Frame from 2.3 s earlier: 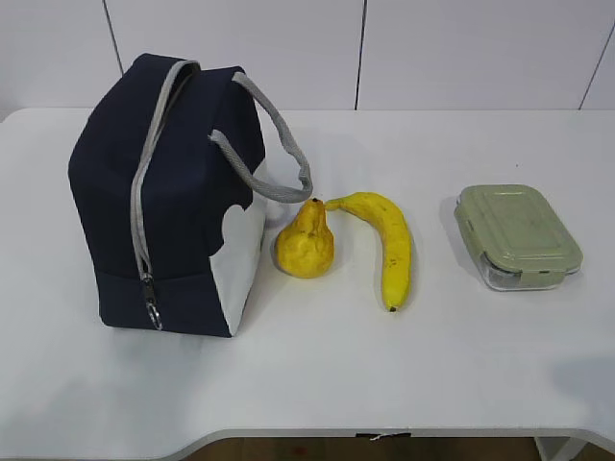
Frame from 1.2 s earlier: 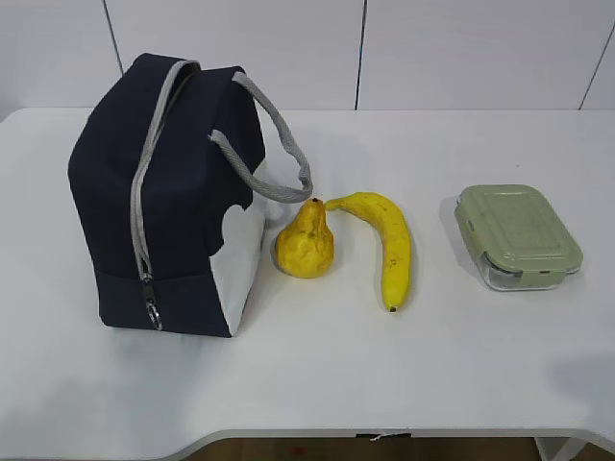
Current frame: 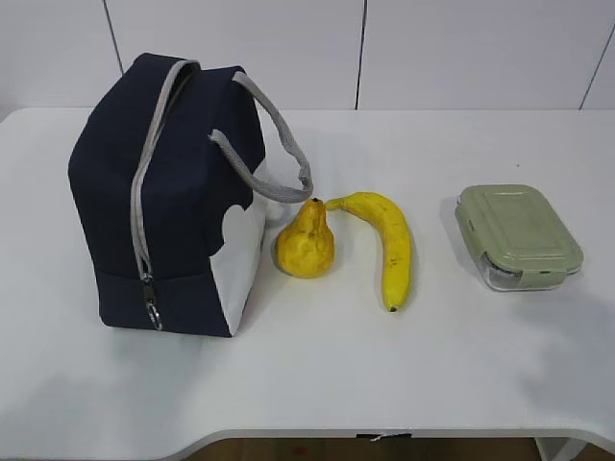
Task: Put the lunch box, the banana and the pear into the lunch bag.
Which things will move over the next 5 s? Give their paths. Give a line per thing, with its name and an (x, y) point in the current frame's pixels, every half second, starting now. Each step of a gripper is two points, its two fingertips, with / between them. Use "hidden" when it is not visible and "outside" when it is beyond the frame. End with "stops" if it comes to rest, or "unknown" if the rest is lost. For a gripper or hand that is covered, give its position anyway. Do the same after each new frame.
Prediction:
robot's right gripper: outside outside (580, 253)/outside (525, 197)/(551, 204) (572, 175)/(596, 189) (575, 179)/(599, 193) (565, 181)/(594, 196) (558, 194)/(586, 207) (552, 210)/(580, 223) (542, 216)/(565, 230) (536, 218)/(558, 232)

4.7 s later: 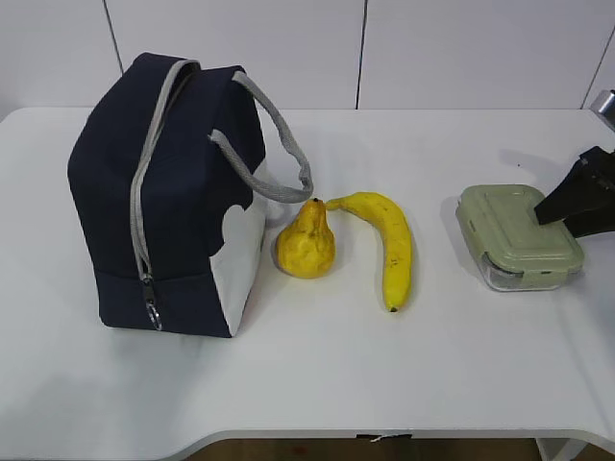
green-lidded lunch box: (519, 236) (514, 235) (509, 235) (504, 233) (500, 231) (499, 231) (499, 231) (499, 231) (499, 231) (496, 232) (486, 232)
robot's right gripper: (541, 217)/(564, 230) (531, 218)/(553, 233) (522, 219)/(543, 236) (523, 220)/(541, 235) (522, 218)/(537, 232) (522, 218)/(536, 232) (522, 217)/(536, 232) (519, 215)/(540, 235) (515, 209)/(539, 232) (513, 209)/(536, 233) (500, 210)/(522, 233)

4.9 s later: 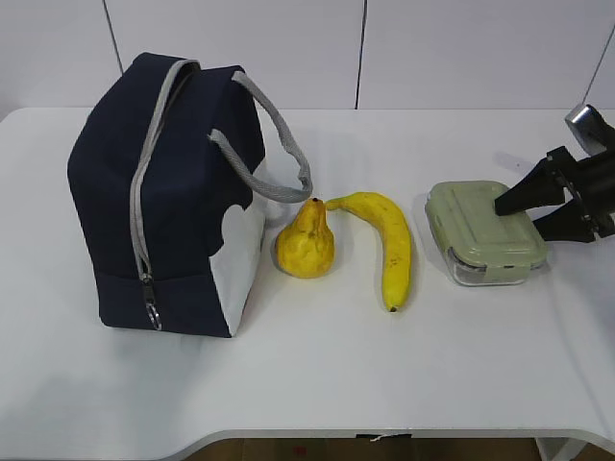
green-lidded lunch box: (486, 232) (486, 232) (484, 232) (482, 232) (482, 231) (488, 228) (490, 223) (483, 207) (460, 176) (421, 132) (381, 87)
robot's right gripper: (500, 210)/(523, 233) (501, 213)/(518, 231) (502, 214)/(517, 230) (502, 214)/(516, 230) (501, 214)/(516, 231) (505, 207)/(520, 224) (509, 203)/(525, 219) (512, 184)/(527, 201) (490, 162)/(506, 179) (455, 125)/(471, 144) (407, 65)/(420, 92)

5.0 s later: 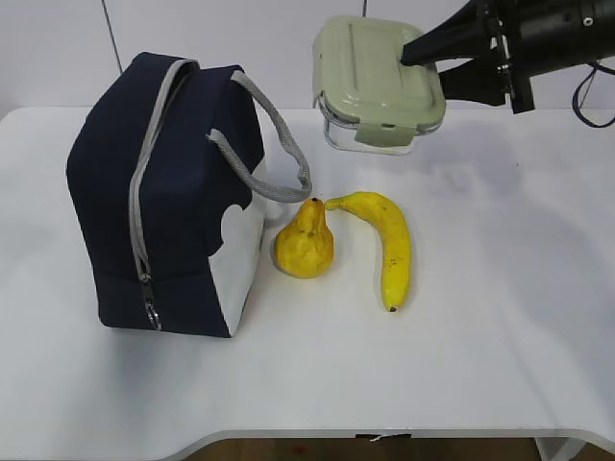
navy lunch bag: (169, 195) (170, 196) (175, 197) (169, 179) (128, 146) (126, 141) (141, 149) (145, 168) (154, 182) stops
green-lidded lunch box: (378, 84) (302, 69) (248, 58) (241, 44) (253, 63) (243, 107) (215, 109) (189, 137) (195, 165) (200, 170) (192, 176)
robot's left gripper: outside (51, 117)/(74, 114) (102, 154)/(114, 152) (115, 94)/(115, 94) (116, 31)/(116, 30) (122, 29)/(122, 29) (127, 41)/(127, 41) (140, 68)/(140, 68) (180, 117)/(180, 117) stops
robot's right gripper: (403, 61)/(415, 88) (332, 37)/(344, 71) (280, 28)/(294, 64) (276, 6)/(290, 44) (287, 37)/(304, 67) (278, 84)/(293, 112) (235, 94)/(253, 121) (211, 116)/(228, 141) (220, 154)/(235, 177) (227, 161)/(243, 182) (228, 162)/(247, 184)

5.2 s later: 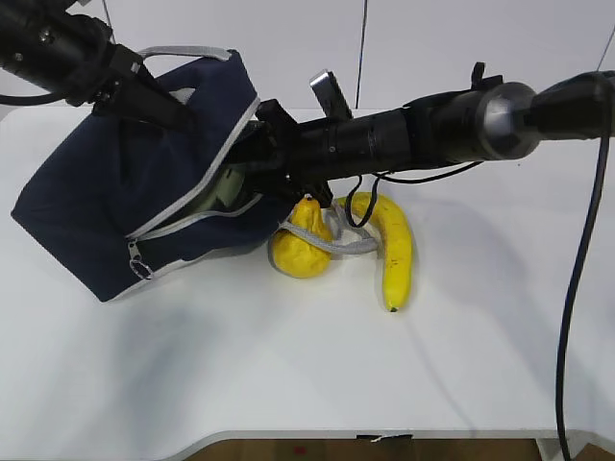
yellow banana: (388, 237) (388, 237) (388, 237) (388, 237) (388, 237) (388, 237) (388, 237) (388, 237) (393, 238) (397, 232) (344, 183)
robot's right gripper: (227, 160)/(247, 184) (231, 161)/(251, 185) (247, 145)/(268, 168) (280, 141)/(306, 158) (349, 148)/(381, 152) (369, 162)/(409, 160) (373, 196)/(412, 192) (377, 217)/(415, 212) (377, 232)/(414, 227) (388, 229)/(409, 226) (349, 170)/(370, 171)

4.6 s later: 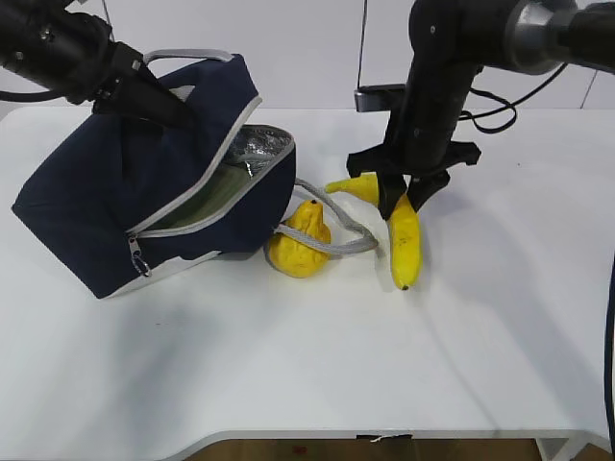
yellow banana: (395, 218) (325, 170) (290, 157) (259, 148) (232, 154) (222, 164) (220, 169) stops
robot's left gripper: (182, 117)/(182, 117) (181, 113)/(181, 113) (179, 102)/(179, 102) (185, 94)/(185, 94) (186, 93)/(186, 93) (186, 92)/(186, 92) (182, 98)/(182, 98) (179, 101)/(179, 101) (179, 103)/(179, 103) (181, 109)/(181, 109) (181, 112)/(181, 112)
robot's right gripper: (387, 217)/(408, 213) (323, 165)/(344, 169) (288, 146)/(309, 156) (262, 126)/(281, 136) (228, 132)/(247, 143) (213, 124)/(248, 148) (227, 122)/(264, 141) (253, 129)/(289, 138) (272, 93)/(308, 102) (313, 134)/(352, 139) (306, 179)/(343, 176)

